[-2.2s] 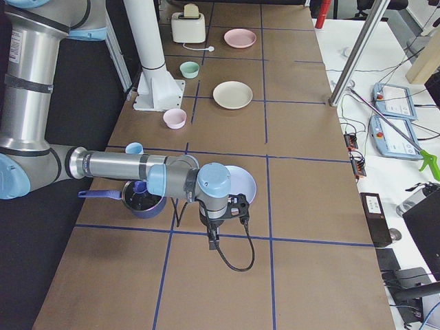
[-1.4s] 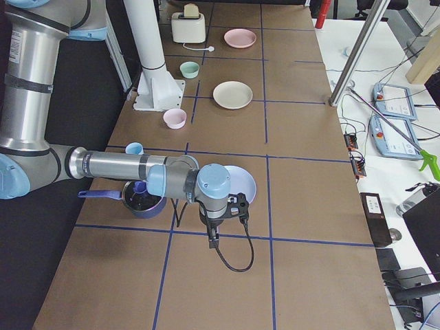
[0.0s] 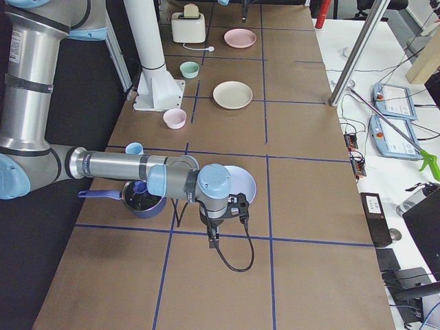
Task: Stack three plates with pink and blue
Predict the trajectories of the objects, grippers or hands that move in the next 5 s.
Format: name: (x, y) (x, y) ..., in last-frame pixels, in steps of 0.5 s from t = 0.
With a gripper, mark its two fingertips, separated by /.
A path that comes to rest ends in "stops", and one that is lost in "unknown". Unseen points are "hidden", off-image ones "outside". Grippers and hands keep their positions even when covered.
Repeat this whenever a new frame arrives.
pink plate: (240, 38) (240, 38) (239, 39) (242, 49) (245, 62) (242, 78) (237, 88) (235, 92) stops
robot's left gripper: (239, 29)/(238, 33) (237, 35)/(236, 39) (236, 39)/(236, 39) (238, 37)/(238, 37) (245, 47)/(245, 47) (237, 78)/(237, 78) (232, 85)/(232, 85) (231, 81)/(232, 83) (243, 61)/(241, 65) (251, 31)/(247, 35) (244, 7)/(241, 11)
robot's right gripper: (210, 218)/(213, 243) (210, 218)/(213, 243) (210, 218)/(212, 243) (210, 217)/(213, 242) (210, 218)/(212, 243) (210, 218)/(212, 243) (210, 219)/(212, 244) (210, 218)/(212, 243) (214, 213)/(217, 237) (220, 205)/(224, 230) (228, 195)/(231, 219)

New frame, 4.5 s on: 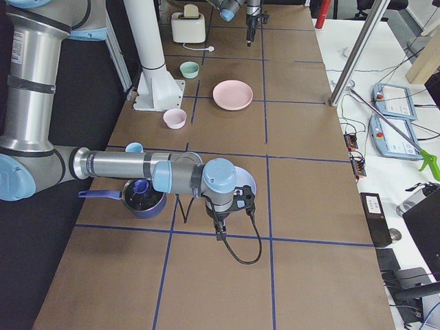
blue plate: (230, 188) (230, 188) (230, 188) (230, 188) (230, 188) (231, 185) (231, 180) (239, 150) (244, 116) (241, 95) (237, 95)
robot's left gripper: (251, 31)/(247, 35) (244, 7)/(241, 11) (233, 2)/(231, 6) stops
robot's right gripper: (220, 205)/(224, 230) (228, 195)/(231, 219) (234, 184)/(235, 205) (233, 194)/(233, 214) (230, 200)/(229, 216) (229, 208)/(229, 209) (230, 202)/(230, 203) (241, 167)/(241, 168) (245, 126)/(245, 126) (237, 105)/(237, 106) (230, 104)/(230, 105)

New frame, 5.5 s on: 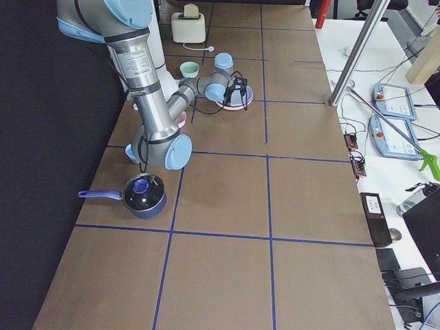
robot's right gripper: (230, 103)/(229, 106) (244, 101)/(242, 114) (263, 124)/(266, 140) (250, 178)/(256, 198) (214, 216)/(216, 240) (206, 220)/(206, 246) stops

